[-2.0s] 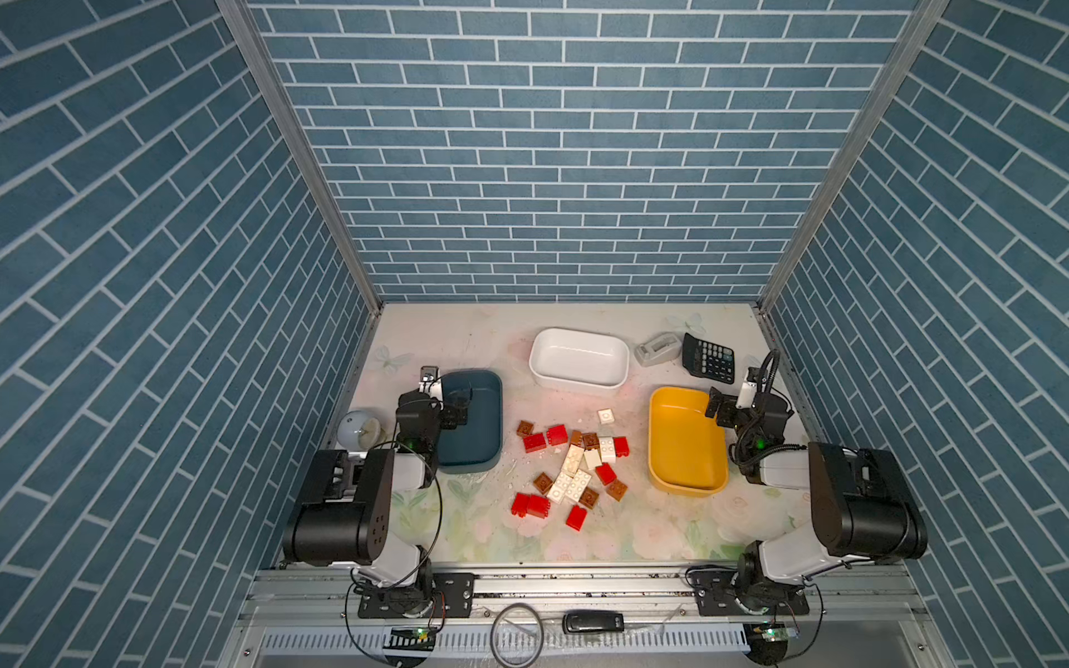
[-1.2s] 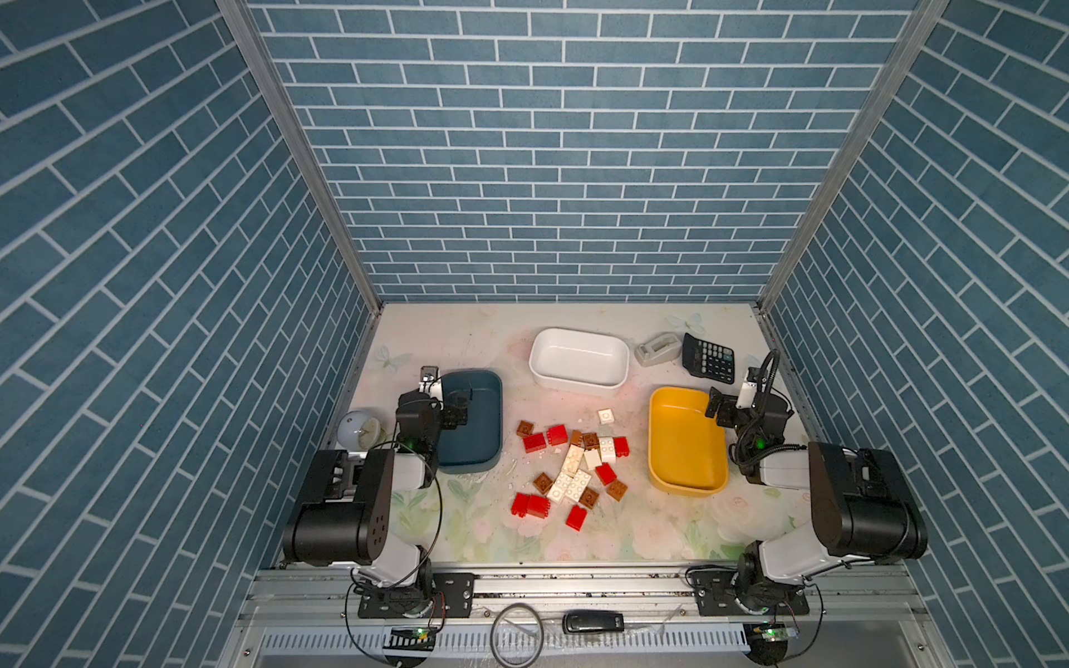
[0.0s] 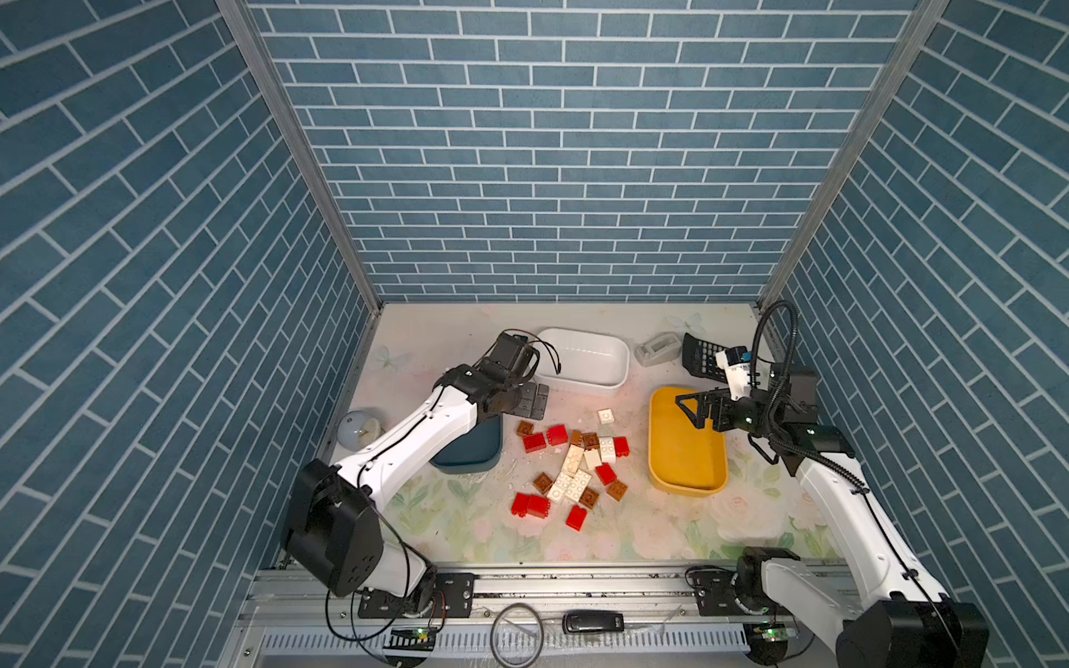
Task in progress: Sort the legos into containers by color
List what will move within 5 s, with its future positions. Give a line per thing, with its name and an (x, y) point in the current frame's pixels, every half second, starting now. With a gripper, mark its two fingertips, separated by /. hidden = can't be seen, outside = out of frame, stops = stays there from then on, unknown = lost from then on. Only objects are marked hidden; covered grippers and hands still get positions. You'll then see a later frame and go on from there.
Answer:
brown square lego: (524, 429) (524, 429) (524, 429) (524, 429) (524, 429) hidden (463, 407) (464, 415) hidden hidden hidden
robot's left gripper: (499, 391)/(540, 400) (519, 422)/(547, 429) (517, 417)/(538, 424) (518, 424)/(535, 429) (523, 427)/(535, 430) (492, 387)/(506, 388) (453, 402)/(468, 403) (462, 397)/(491, 398) (527, 418)/(551, 434) (533, 434)/(545, 458) (534, 441)/(539, 456)
robot's right gripper: (677, 399)/(708, 394) (654, 422)/(681, 417) (653, 425)/(679, 420) stops

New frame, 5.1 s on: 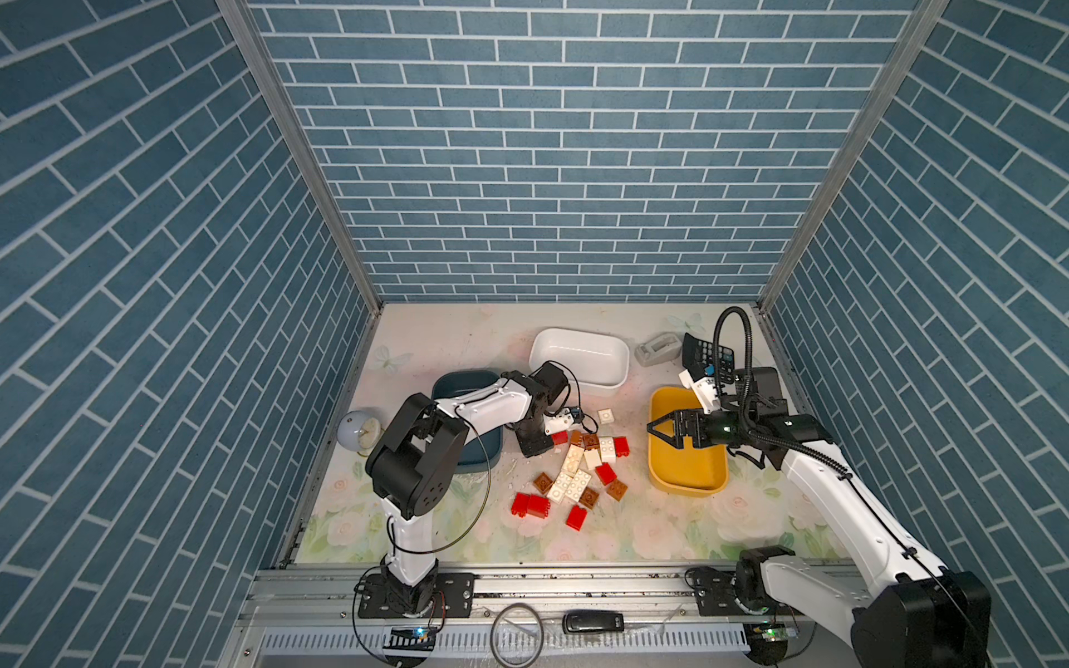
red lego brick: (556, 434) (556, 434) (556, 434) (556, 434) (556, 434) hidden hidden hidden hidden hidden (561, 369)
robot's left gripper: (534, 443)/(538, 453) (547, 399)/(554, 409) (547, 346)/(556, 353) (539, 336)/(564, 346) (548, 370)/(571, 387) (544, 417)/(558, 440) (552, 428)/(560, 446) (563, 410)/(568, 421) (573, 340)/(582, 348) (563, 353)/(574, 360) (548, 355)/(571, 367)

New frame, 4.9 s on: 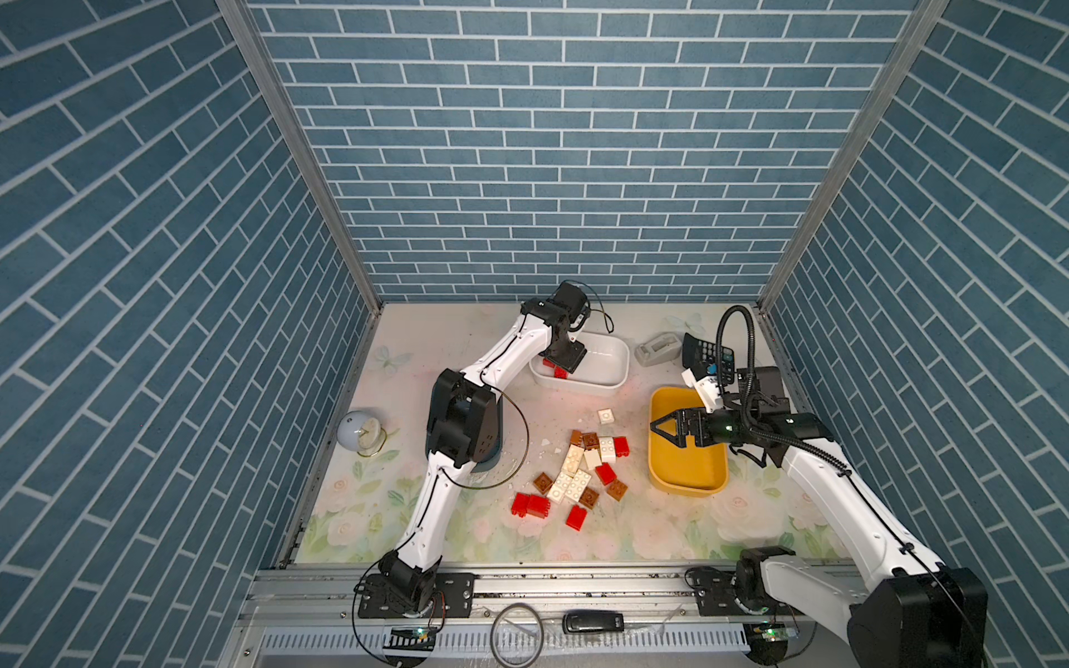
brown square lego: (576, 438) (576, 438) (576, 438) (576, 438) hidden hidden hidden hidden hidden (459, 394) hidden
robot's left gripper: (553, 353)/(574, 365) (543, 387)/(570, 399) (561, 418)/(585, 425) (566, 431)/(582, 437) (564, 435)/(579, 440) (565, 438)/(574, 441) (542, 402)/(552, 405) (463, 389)/(473, 391) (449, 394)/(467, 398) (464, 387)/(492, 388) (507, 445)/(537, 438)
robot's right gripper: (653, 426)/(678, 422) (653, 426)/(678, 422) (652, 429)/(678, 426) (653, 433)/(678, 430) (653, 433)/(678, 430) (652, 435)/(677, 432) (651, 432)/(674, 429) (638, 419)/(658, 415) stops

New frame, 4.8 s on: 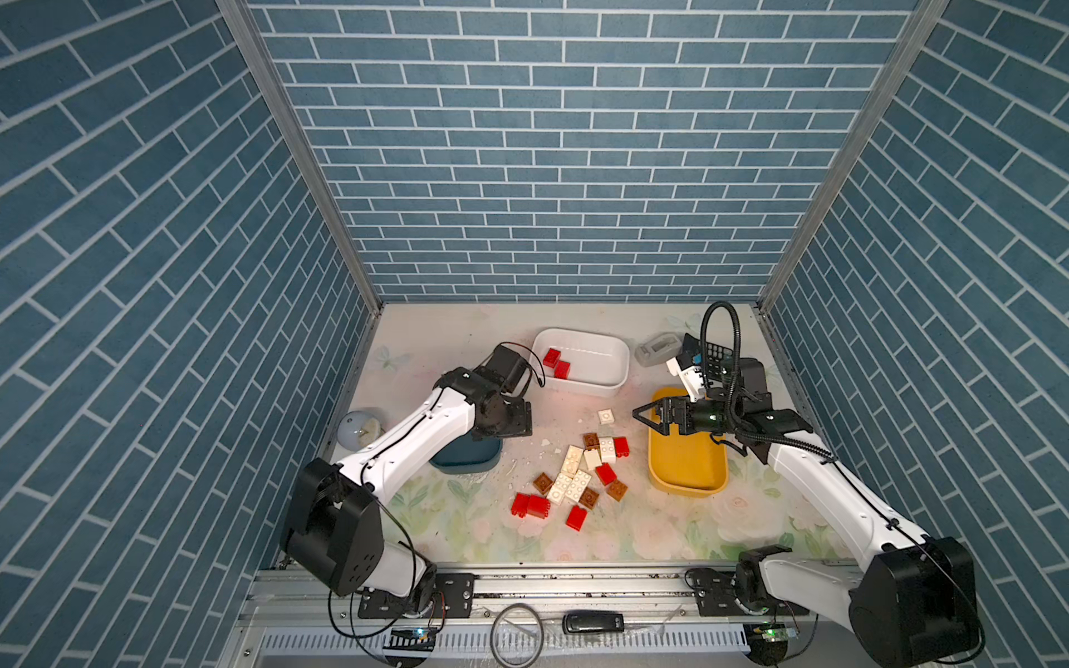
brown square lego: (543, 483) (543, 483) (543, 483) (533, 460) (484, 419) (455, 414) stops
robot's left gripper: (494, 430)/(526, 427) (522, 467)/(548, 455) (531, 486)/(550, 475) (534, 481)/(547, 475) (474, 410)/(488, 407) (444, 409)/(457, 410) (437, 402)/(468, 403) (482, 456)/(517, 450) (500, 494)/(531, 478) (497, 503)/(525, 493) (501, 511)/(530, 504)

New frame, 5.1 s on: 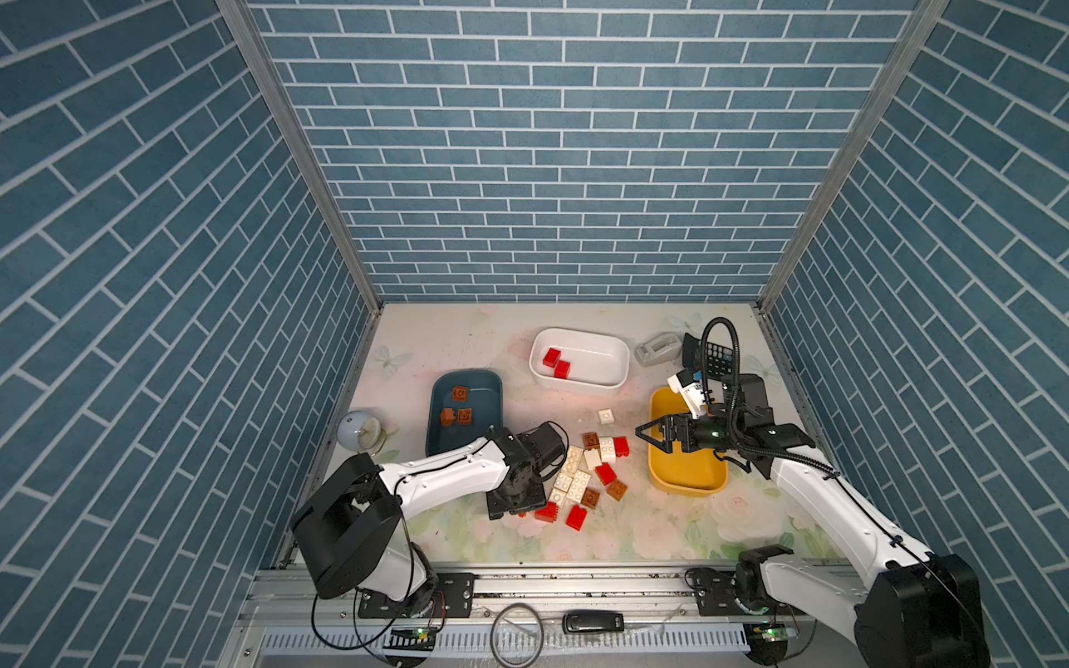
red lego brick: (519, 504) (519, 504) (519, 503) (546, 419) hidden hidden (575, 356) stops
robot's left gripper: (503, 512)/(533, 505) (506, 501)/(532, 507) (514, 502)/(528, 506) (541, 415)/(555, 417) (562, 365)/(575, 366) (565, 343)/(584, 343) (551, 352)/(581, 354) (536, 417)/(571, 423) (515, 488)/(551, 483) (524, 521)/(548, 494) (540, 519)/(550, 504)

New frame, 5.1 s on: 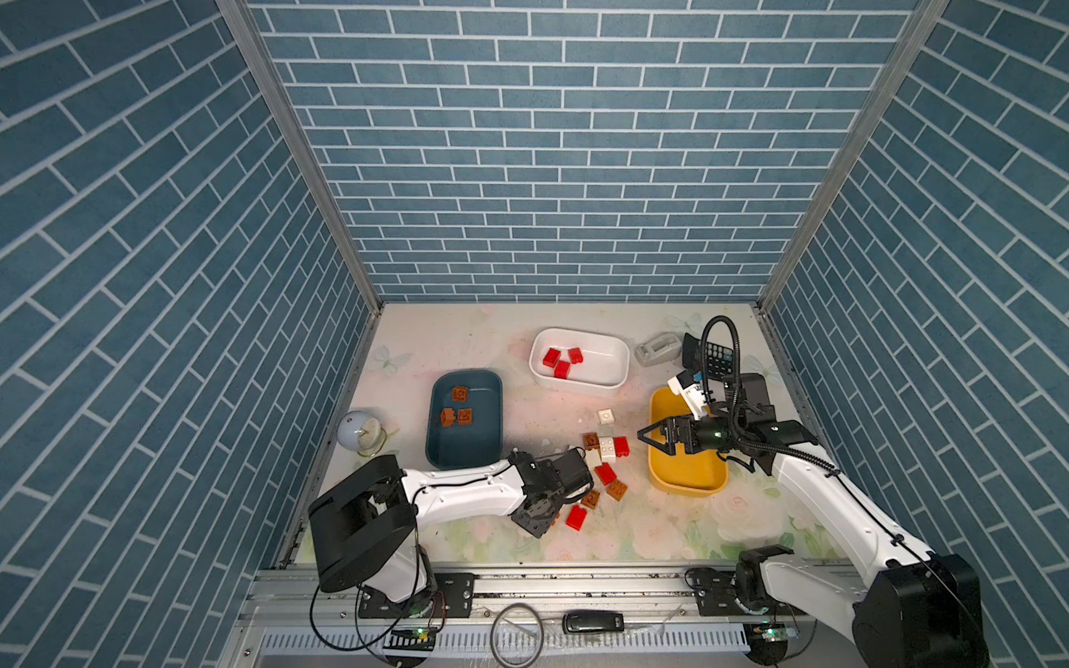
red lego brick: (546, 511) hidden (565, 399) (580, 362) (582, 367) (581, 369) (581, 369) (581, 369) (581, 369) (581, 369) hidden
long cream lego brick: hidden (573, 459) (573, 459) (573, 459) (573, 459) (573, 459) (573, 459) (573, 459) (574, 457) (589, 436) (643, 406)
robot's left gripper: (541, 518)/(548, 506) (527, 497)/(537, 485) (554, 399)/(567, 393) (571, 358)/(583, 355) (565, 360)/(591, 357) (558, 395)/(589, 400) (554, 447)/(581, 455) (561, 453)/(583, 460) (564, 457)/(578, 462) (587, 425)/(600, 429) (644, 405)/(658, 407)
robot's right gripper: (640, 434)/(660, 430) (640, 436)/(661, 432) (641, 428)/(662, 424) (647, 415)/(669, 414) (650, 413)/(672, 412) (650, 414)/(672, 413) (661, 420)/(687, 420) (684, 418)/(711, 426) (702, 412)/(726, 428) (708, 406)/(733, 425) (711, 397)/(736, 416)

